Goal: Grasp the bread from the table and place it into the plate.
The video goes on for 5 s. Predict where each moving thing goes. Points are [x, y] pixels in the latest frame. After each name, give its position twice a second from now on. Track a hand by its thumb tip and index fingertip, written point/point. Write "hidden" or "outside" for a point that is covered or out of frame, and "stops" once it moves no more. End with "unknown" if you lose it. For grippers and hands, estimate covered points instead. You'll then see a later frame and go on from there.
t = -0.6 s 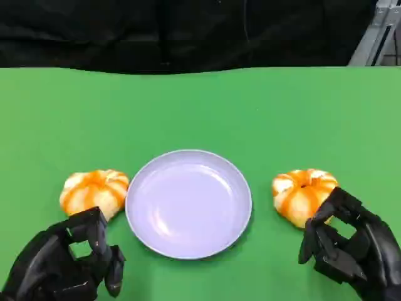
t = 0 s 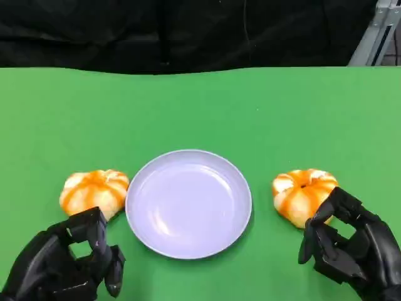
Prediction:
orange striped bread: [95, 196] [95, 196] [95, 196] [96, 189] [99, 172] [102, 155] [138, 171] [177, 194] [185, 205] stops
left black robot hand: [114, 294]/[100, 251] [106, 268]/[103, 220] [98, 242]/[105, 188] [94, 218]/[106, 164] [98, 200]/[106, 152] [102, 182]/[106, 140] [135, 196]/[144, 158] [164, 216]/[182, 175] [152, 217]/[181, 165] [151, 197]/[170, 187] [136, 232]/[145, 210]

